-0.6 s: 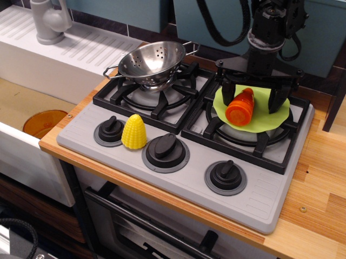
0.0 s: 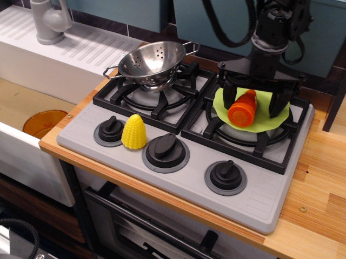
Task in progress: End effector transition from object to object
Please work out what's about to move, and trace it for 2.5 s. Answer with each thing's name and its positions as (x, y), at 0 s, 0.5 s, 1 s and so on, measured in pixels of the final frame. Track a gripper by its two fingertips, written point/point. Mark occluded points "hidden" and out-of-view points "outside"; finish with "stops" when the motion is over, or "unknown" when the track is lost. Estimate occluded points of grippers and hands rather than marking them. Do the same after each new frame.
black gripper: (228, 108)/(272, 117) (226, 95)/(271, 106) (207, 82)/(254, 93) (165, 83)/(212, 97) (132, 94)/(180, 110) (118, 105)/(163, 120)

